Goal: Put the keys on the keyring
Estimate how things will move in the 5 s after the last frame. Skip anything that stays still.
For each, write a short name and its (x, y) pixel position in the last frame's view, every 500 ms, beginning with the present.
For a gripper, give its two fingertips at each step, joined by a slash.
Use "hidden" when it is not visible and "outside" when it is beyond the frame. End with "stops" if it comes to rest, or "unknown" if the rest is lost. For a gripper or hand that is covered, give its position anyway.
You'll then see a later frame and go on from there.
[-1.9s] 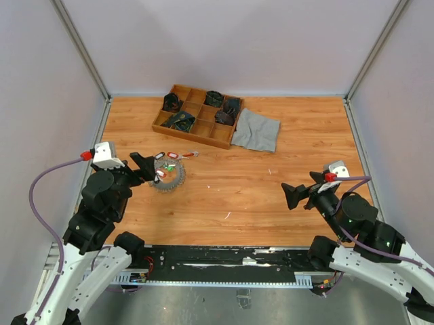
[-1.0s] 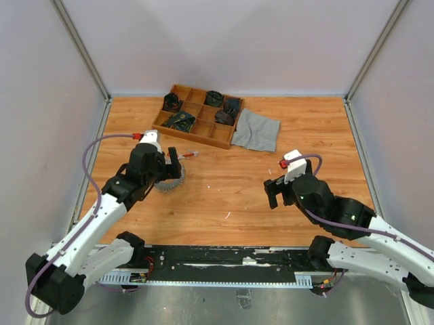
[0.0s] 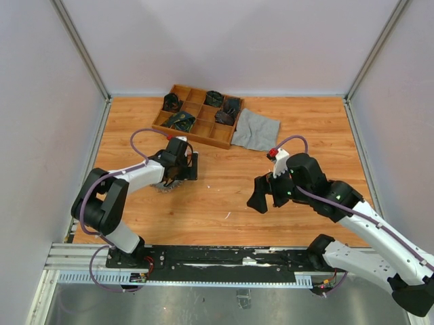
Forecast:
large metal keyring with tagged keys: (167, 175) (188, 188) (216, 196) (235, 201) stops
robot's left gripper: (173, 176)/(194, 176) (192, 187)/(213, 190) (241, 197)/(261, 204) (219, 163)/(241, 169) (181, 160)/(202, 160) (182, 165)/(201, 164) (188, 167)/(205, 168) (192, 167)/(207, 170) (198, 169)/(212, 173) stops
robot's right gripper: (248, 203)/(266, 192) (253, 193)/(273, 183) (280, 183)/(305, 176) (276, 187)/(302, 181) (258, 193)/(281, 185) (254, 198)/(269, 194) (250, 201)/(257, 199) (251, 202)/(258, 199) (250, 186)/(257, 183) (242, 178)/(249, 176) (245, 180)/(252, 178)

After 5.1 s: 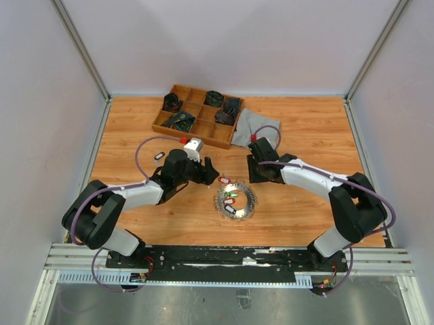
robot's left gripper: (206, 169)/(219, 173) (242, 170)/(250, 174) (242, 173)/(249, 176) (242, 176)/(247, 179) (241, 178)/(246, 181) (241, 180)/(244, 182) (240, 181)/(244, 183) (241, 182)/(242, 183) (242, 183)/(242, 183) (245, 184)/(245, 184) (242, 190)/(242, 190)
robot's right gripper: (251, 179)/(258, 178) (273, 191)/(280, 191) (275, 193)/(281, 194) (275, 196)/(282, 196) (275, 196)/(282, 196) (274, 196)/(282, 196) (274, 196)/(282, 196) (274, 196)/(282, 196) (273, 195)/(281, 195) (269, 185)/(281, 184) (265, 191)/(273, 184)

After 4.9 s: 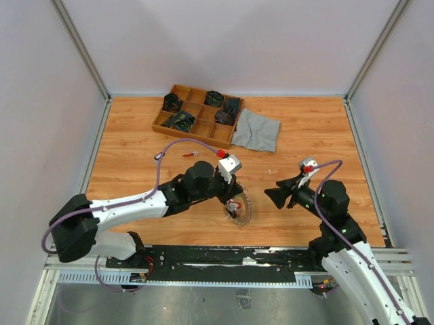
large metal keyring with tagged keys: (237, 207) (233, 213) (228, 213) (229, 213) (225, 212) (227, 208) (220, 211) (197, 196) (181, 191) (175, 186) (169, 186)
robot's left gripper: (243, 190)/(243, 190) (237, 198)/(237, 198) (229, 200)/(229, 200) (227, 201)/(227, 201) (226, 199)/(226, 199) (224, 196)/(224, 196) (218, 196)/(218, 196) (195, 182)/(195, 182) (169, 171)/(169, 171) (160, 168)/(160, 168) (159, 168)/(159, 168)
robot's right gripper: (266, 189)/(276, 183) (249, 206)/(250, 197) (237, 209)/(238, 199) (229, 212)/(229, 203) (231, 213)/(231, 207) (233, 216)/(233, 206) (242, 187)/(249, 177) (222, 165)/(230, 159) (195, 153)/(202, 148) (193, 154)/(199, 150) (192, 156)/(197, 152)

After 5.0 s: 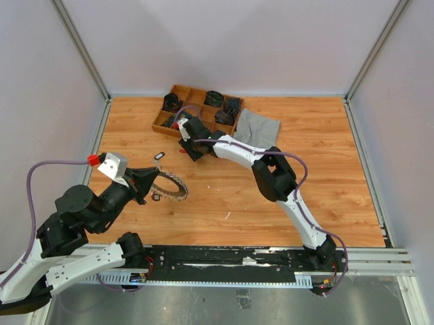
large metal keyring with tagged keys: (168, 186) (166, 188) (175, 188) (174, 189) (173, 190) (172, 190) (176, 191) (179, 190) stops
key with red tag: (187, 152) (189, 154) (189, 153) (189, 154) (191, 156) (196, 160) (218, 178) (233, 191) stops
robot's left gripper: (159, 168)/(159, 168) (159, 169)/(159, 169) (161, 171)/(161, 171) (160, 171)/(160, 171) (160, 171)/(160, 171) (160, 171)/(160, 171) (161, 171)/(161, 171) (172, 172)/(172, 172) stops
robot's right gripper: (192, 156)/(196, 152) (193, 154)/(193, 154) (203, 162)/(203, 162) (190, 156)/(198, 149) (184, 149)/(195, 143) (196, 155)/(200, 152) (223, 185)/(224, 183) (231, 183)/(235, 179) (226, 193)/(230, 184) (229, 196)/(231, 186) (228, 191)/(229, 187)

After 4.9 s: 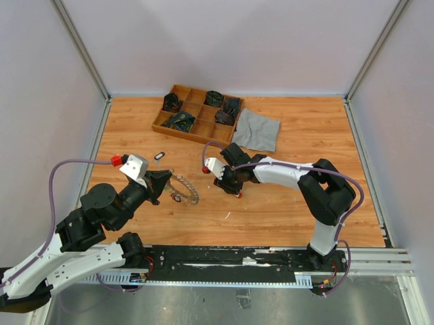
large metal keyring with tagged keys: (182, 189) (180, 190) (181, 189) (182, 188) (182, 188) (182, 189) (182, 189) (191, 188) (210, 185) (229, 181) (245, 176)
key with red tag: (233, 192) (234, 192) (235, 192) (235, 192) (235, 192) (235, 192) (236, 193) (240, 186) (247, 179) (251, 171) (252, 164)
robot's left gripper: (172, 171)/(172, 171) (172, 171)/(172, 171) (172, 171)/(172, 171) (173, 171)/(173, 171) (174, 171)/(174, 171) (174, 171)/(174, 171) (174, 171)/(174, 171) (182, 171)/(182, 171) (204, 168)/(204, 168) (231, 154)/(231, 154) (245, 155)/(245, 155)
robot's right gripper: (227, 192)/(229, 186) (229, 191)/(229, 190) (231, 184)/(231, 184) (230, 187)/(233, 183) (230, 191)/(234, 187) (230, 194)/(233, 190) (231, 193)/(231, 192) (237, 182)/(237, 182) (248, 176)/(248, 175) (257, 163)/(258, 163) (253, 158)/(253, 157)

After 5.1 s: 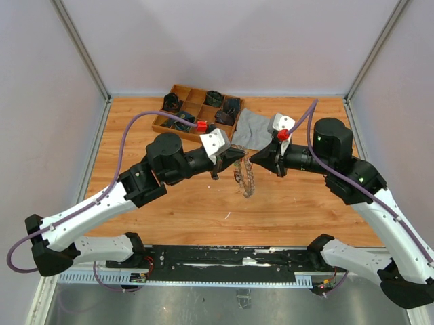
large metal keyring with tagged keys: (245, 173) (243, 175) (244, 174) (244, 174) (245, 175) (245, 175) (247, 176) (247, 177) (246, 182) (244, 186) (242, 190)
key with red tag: (250, 164) (249, 165) (252, 163) (251, 162) (251, 162) (251, 161) (251, 162) (248, 163) (248, 169) (247, 175) (247, 181)
robot's left gripper: (245, 154)/(245, 154) (245, 155)/(245, 155) (246, 155)/(246, 155) (247, 156)/(247, 156) (247, 156)/(247, 156) (247, 156)/(247, 156) (247, 156)/(247, 156) (247, 156)/(247, 156) (246, 159)/(246, 159) (242, 169)/(242, 169) (242, 172)/(242, 172)
robot's right gripper: (250, 159)/(250, 158) (251, 160)/(251, 159) (251, 158)/(251, 157) (250, 156)/(250, 155) (250, 155)/(251, 154) (250, 154)/(250, 154) (254, 153)/(254, 153) (253, 157)/(255, 153) (262, 158)/(264, 151) (253, 172)/(254, 163) (249, 176)/(249, 167)

